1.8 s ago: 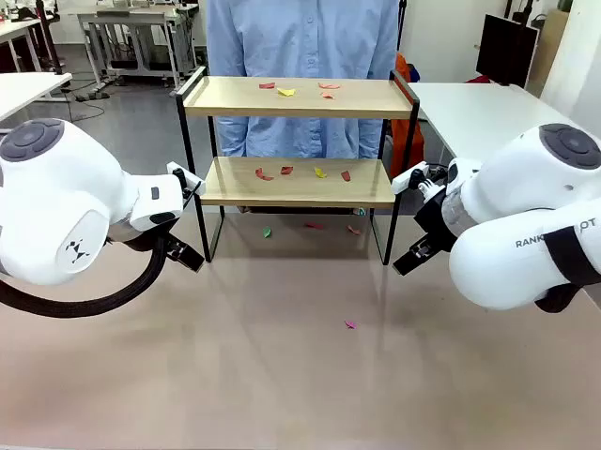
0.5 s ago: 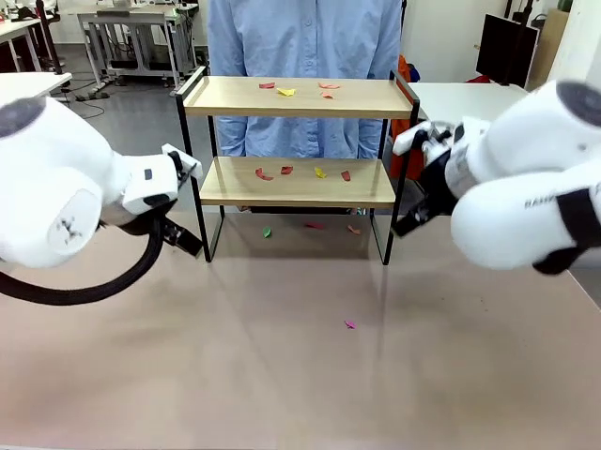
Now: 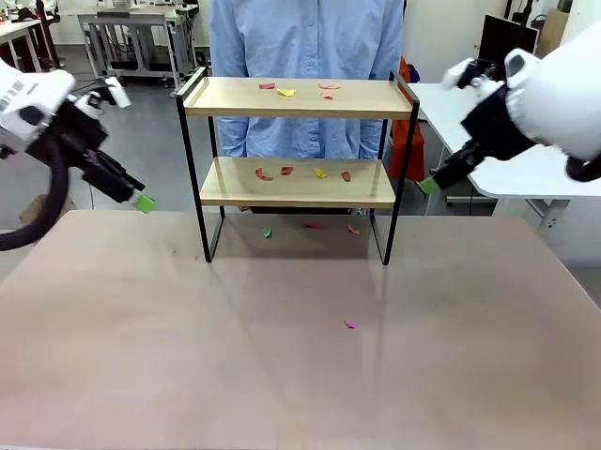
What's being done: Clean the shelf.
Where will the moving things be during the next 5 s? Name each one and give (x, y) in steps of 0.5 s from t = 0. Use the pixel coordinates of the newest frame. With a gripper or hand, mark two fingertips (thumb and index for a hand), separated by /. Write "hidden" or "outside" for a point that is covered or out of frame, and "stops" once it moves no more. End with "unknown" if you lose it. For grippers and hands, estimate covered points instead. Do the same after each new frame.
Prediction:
teal microfiber duster: hidden hidden hidden hidden hidden hidden hidden hidden hidden (358, 214) (387, 186)
robot's left gripper: (149, 208)/(142, 189) (137, 219)/(140, 195) (136, 211)/(140, 189) (141, 203)/(152, 180) (124, 211)/(143, 185) (128, 202)/(142, 176) (128, 198)/(139, 173) (119, 190)/(131, 165) stops
robot's right gripper: (449, 168)/(426, 188) (463, 174)/(449, 197) (461, 168)/(447, 188) (475, 164)/(478, 180) (476, 179)/(487, 199) (474, 176)/(486, 195) (470, 166)/(480, 185) (474, 160)/(485, 179) stops

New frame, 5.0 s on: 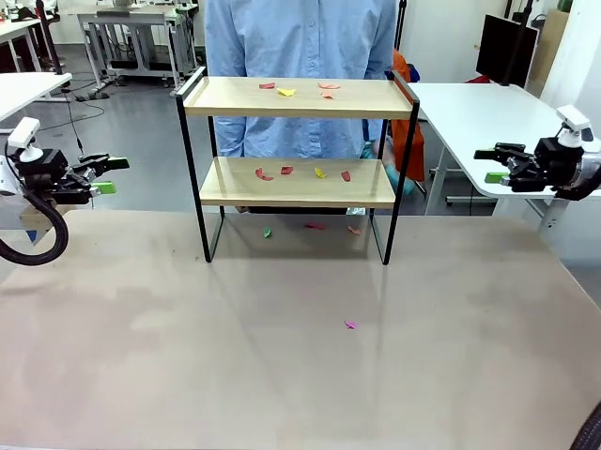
teal microfiber duster: (387, 186) (439, 62) (454, 117) (449, 116) (446, 114) (444, 111) stops
hand on the left: (246, 207)/(241, 213) (249, 208)/(244, 214) (257, 208)/(252, 214) (263, 208)/(257, 214) (261, 208)/(256, 214) (252, 207)/(248, 213) stops
hand on the right: (385, 171)/(393, 184) (431, 39)/(467, 36) (469, 116)/(464, 146) (460, 110)/(459, 144) (455, 106)/(455, 143) stops
robot's right gripper: (475, 158)/(487, 177) (475, 158)/(487, 177) (475, 158)/(487, 177) (475, 158)/(487, 177) (475, 158)/(487, 177) (506, 135)/(511, 144) (536, 105)/(521, 106) (536, 99)/(516, 101) (537, 82)/(510, 90) (499, 96)/(464, 102) (493, 128)/(456, 132)

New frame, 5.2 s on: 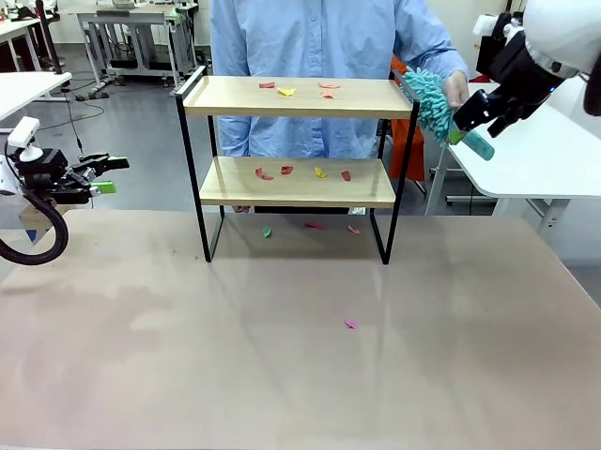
teal microfiber duster: (441, 111) (444, 112) (447, 113) (449, 111) (448, 121) (448, 121) (462, 129) (520, 173) (518, 225) (487, 252) (475, 262)
hand on the right: (454, 106)/(452, 142) (455, 104)/(453, 142) (456, 103)/(455, 142) (461, 98)/(457, 141) (417, 143)/(425, 159) outside outside outside outside outside outside
robot's right gripper: (490, 138)/(453, 142) (485, 143)/(459, 147) (481, 146)/(473, 147) (484, 143)/(478, 144) (482, 147)/(476, 148) (482, 147)/(476, 148) (493, 150)/(488, 151) outside outside (573, 216)/(576, 221) (572, 217)/(575, 221)

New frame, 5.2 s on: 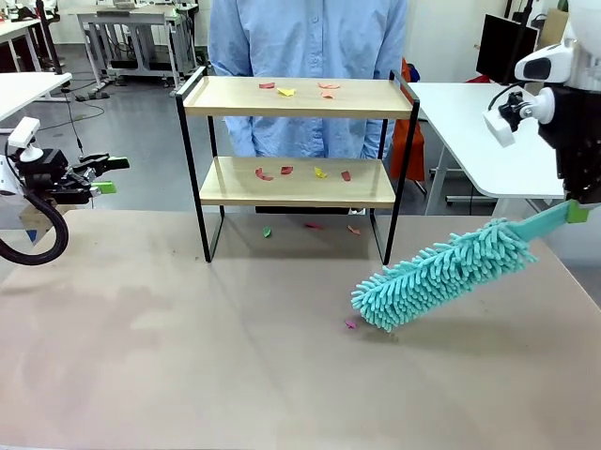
teal microfiber duster: (475, 262) (475, 262) (475, 262) (475, 262) (475, 262) (475, 262) (450, 237) (408, 195) (312, 122) (284, 99) (258, 88)
hand on the left: outside (314, 65)/(308, 67) (319, 72)/(312, 75) (319, 76)/(311, 80) (319, 70)/(311, 73) (318, 77)/(310, 80) (317, 79)/(310, 83) (317, 79)/(310, 83) (317, 76)/(310, 82) (316, 74)/(309, 81) outside
robot's right gripper: (572, 216)/(575, 221) (572, 216)/(575, 221) (572, 216)/(575, 221) (572, 216)/(575, 221) (572, 216)/(575, 221) (572, 216)/(575, 221) (570, 216)/(574, 221) (508, 170)/(510, 174) (387, 123)/(382, 126) (353, 114)/(346, 115) (305, 96)/(297, 97)

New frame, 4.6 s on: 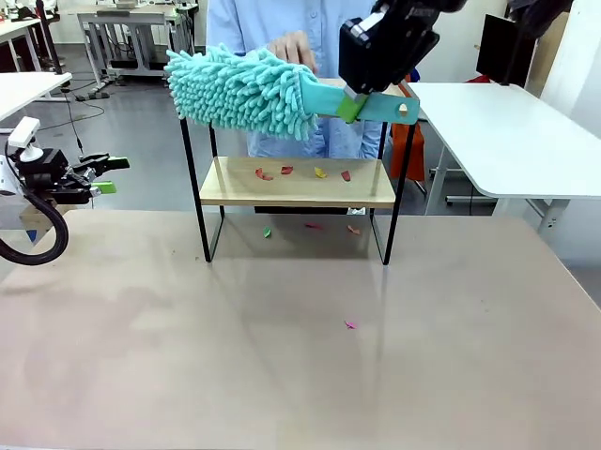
teal microfiber duster: (282, 98) (252, 86) (223, 75) (199, 65) (199, 70) (200, 82) (235, 76) (287, 72) (346, 71) (401, 70) (406, 70)
red paper scrap: hidden hidden hidden hidden (267, 85) hidden hidden hidden hidden hidden (436, 277)
yellow paper scrap: hidden hidden hidden (286, 92) (286, 92) (286, 92) (286, 92) (311, 93) hidden hidden (461, 314)
long orange paper scrap: hidden hidden hidden (329, 86) (329, 86) (329, 86) (329, 86) (330, 86) hidden hidden (436, 232)
small orange paper scrap: hidden hidden hidden (327, 96) (327, 96) (327, 96) (327, 96) (331, 96) hidden hidden (431, 248)
hand on the left: (316, 73)/(309, 81) outside outside outside outside outside (249, 204)/(244, 209) stops
robot's right gripper: (353, 116)/(346, 117) (275, 83)/(266, 83) (218, 73)/(208, 71) (199, 83)/(190, 81) (197, 98)/(189, 96) (197, 110)/(189, 107) (216, 101)/(207, 98) (300, 83)/(292, 80) (360, 102)/(352, 100) (432, 85)/(423, 82) (430, 91)/(421, 89)

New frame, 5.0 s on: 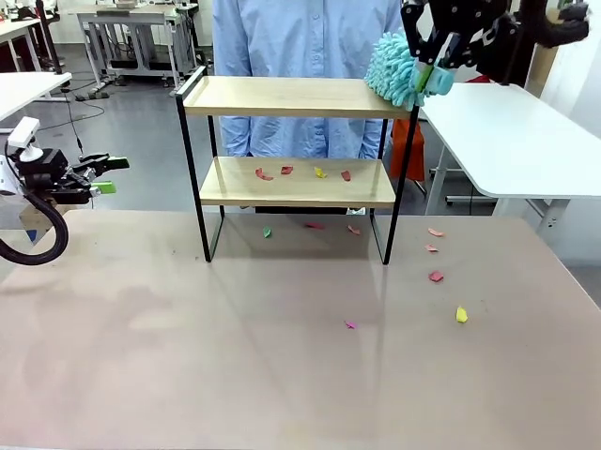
teal microfiber duster: (406, 70) (419, 45) (402, 22) (400, 142) (419, 242) (439, 283) (440, 294) stops
robot's right gripper: (430, 91)/(421, 89) (447, 62)/(438, 61) (447, 37)/(438, 36) (482, 121)/(479, 121) (541, 230)/(542, 232) (545, 285)/(547, 288) stops

